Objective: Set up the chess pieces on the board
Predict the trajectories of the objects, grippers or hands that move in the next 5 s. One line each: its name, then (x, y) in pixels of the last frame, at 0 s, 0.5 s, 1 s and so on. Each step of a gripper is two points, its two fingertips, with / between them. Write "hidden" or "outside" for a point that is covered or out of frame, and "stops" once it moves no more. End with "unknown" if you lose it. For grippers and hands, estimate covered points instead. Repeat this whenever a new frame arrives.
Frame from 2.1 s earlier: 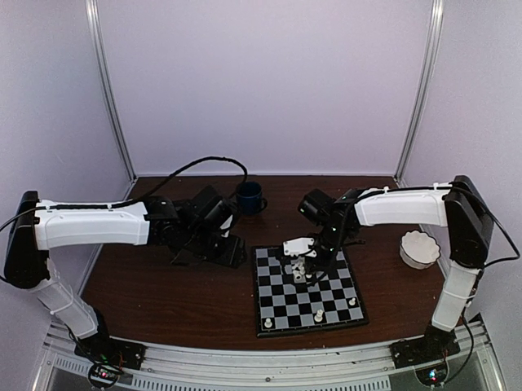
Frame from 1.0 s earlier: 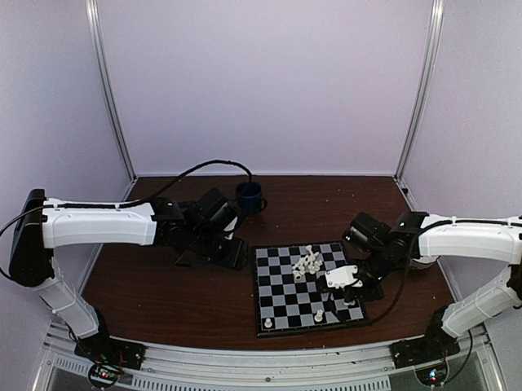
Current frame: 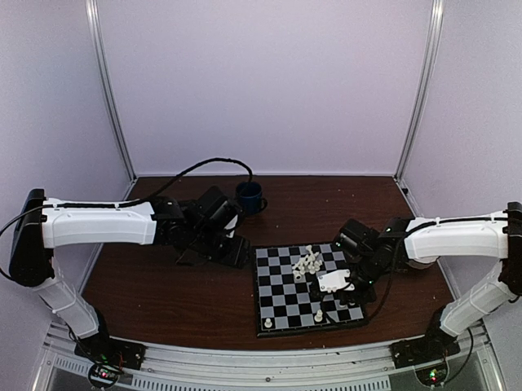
white pawn: (302, 271) (302, 271) (302, 271) (302, 271) (302, 271) (302, 271) (315, 271) (326, 280) (329, 294) (331, 305) (331, 305)
robot's right gripper: (342, 304)/(341, 299) (339, 283)/(337, 273) (321, 266)/(320, 259) (306, 266)/(306, 258) (304, 270)/(303, 264) (303, 270)/(303, 268) (314, 255)/(314, 253) (342, 296)/(341, 294) (334, 304)/(334, 302) (332, 305)/(331, 303) (332, 308)/(330, 300)

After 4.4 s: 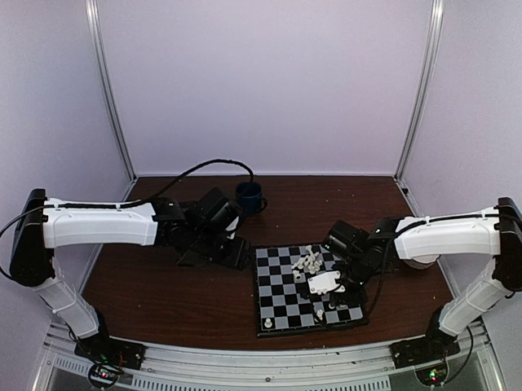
white pawn: (312, 270) (312, 270) (312, 270) (312, 270) hidden hidden hidden (321, 285) (320, 298) (318, 307) (318, 308)
robot's right gripper: (333, 305)/(332, 303) (331, 306)/(330, 302) (328, 279)/(327, 269) (312, 265)/(312, 259) (313, 271)/(313, 264) (313, 270)/(313, 265) (316, 267)/(316, 265) (326, 293)/(325, 290) (322, 303)/(322, 300) (320, 307)/(319, 304) (319, 309)/(317, 304)

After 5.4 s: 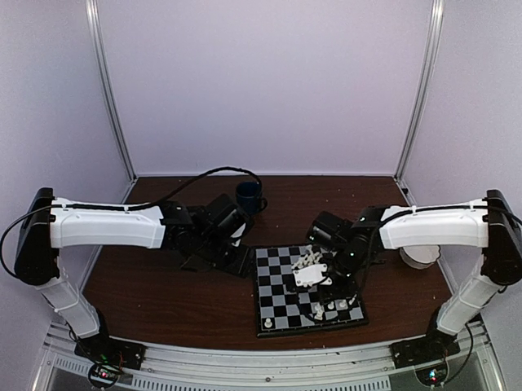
white knight: (317, 266) (317, 266) (317, 266) (317, 266) (317, 266) (317, 266) (317, 266) (325, 259) (343, 280) (351, 308) (345, 313)
robot's right gripper: (322, 303)/(320, 294) (320, 264)/(320, 258) (317, 259)/(319, 251) (317, 258)/(318, 256) (319, 262)/(321, 256) (321, 262)/(321, 259) (321, 263)/(322, 261) (325, 256)/(325, 255) (354, 282)/(354, 281) (355, 307)/(354, 306) (349, 311)/(349, 310)

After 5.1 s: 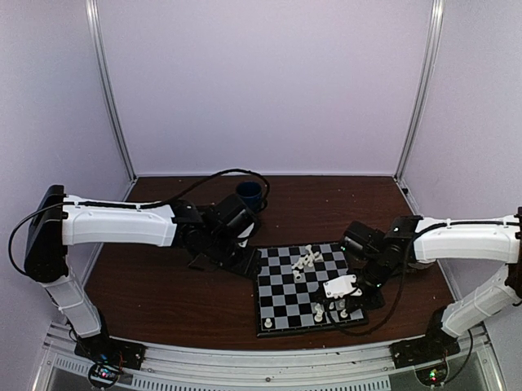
white pawn: (311, 264) (311, 264) (311, 264) (311, 264) (311, 264) (311, 264) (311, 264) (314, 263) (316, 280) (310, 298) (306, 303)
robot's left gripper: (242, 266)/(260, 271) (241, 266)/(259, 272) (241, 266)/(259, 272) (253, 265)/(271, 271) (266, 261)/(283, 268) (234, 267)/(252, 274) (232, 266)/(251, 273) (232, 266)/(251, 273) (235, 264)/(253, 271) (226, 260)/(246, 266) (224, 258)/(244, 264)
robot's right gripper: (348, 311)/(348, 310) (348, 311)/(347, 309) (348, 314)/(347, 307) (358, 278)/(358, 270) (333, 256)/(334, 248) (315, 261)/(315, 254) (312, 263)/(312, 260) (315, 260)/(315, 259) (318, 288)/(317, 286) (306, 298)/(306, 296) (306, 302)/(305, 300)

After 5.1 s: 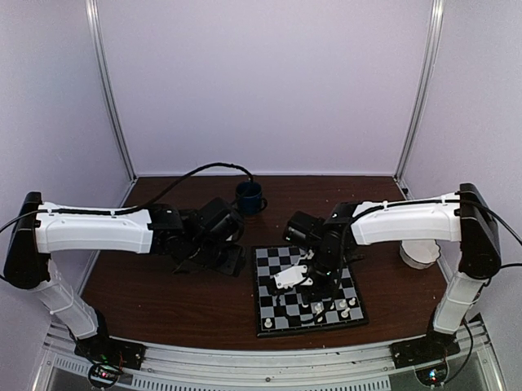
white pawn: hidden hidden hidden hidden (300, 266) (300, 266) (300, 266) (302, 262) (303, 263) (292, 302) (294, 308)
robot's right gripper: (306, 303)/(305, 301) (307, 306)/(306, 305) (306, 308)/(305, 306) (306, 308)/(304, 302) (314, 272)/(314, 267) (306, 266)/(306, 261) (301, 266)/(302, 260) (302, 265)/(302, 263) (305, 260)/(305, 258) (293, 302)/(293, 300) (296, 308)/(295, 307)

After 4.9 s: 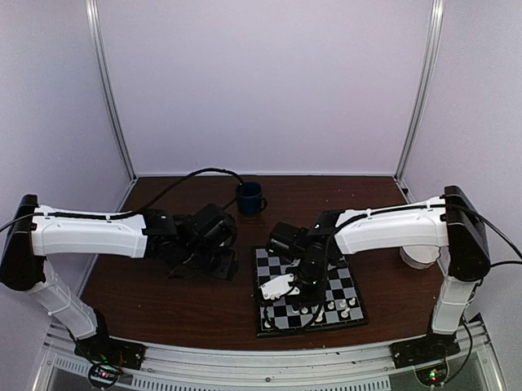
white chess piece with round base: hidden hidden hidden (297, 275) (297, 275) (297, 275) (295, 276) (290, 279) (289, 274) (302, 256) (305, 250)
robot's left gripper: (217, 262)/(237, 268) (216, 264)/(236, 269) (218, 264)/(238, 269) (240, 258)/(261, 263) (280, 266)/(299, 267) (290, 273)/(305, 273) (293, 278)/(302, 278) (291, 279)/(297, 280) (284, 268)/(289, 270) (298, 260)/(303, 263) (302, 256)/(306, 260)
robot's right gripper: (296, 308)/(295, 307) (296, 309)/(295, 307) (296, 311)/(293, 302) (334, 264)/(334, 250) (347, 267)/(350, 253) (346, 268)/(348, 254) (345, 269)/(347, 255) (345, 269)/(346, 255) (342, 243)/(346, 231) (319, 243)/(321, 237) (315, 246)/(315, 245)

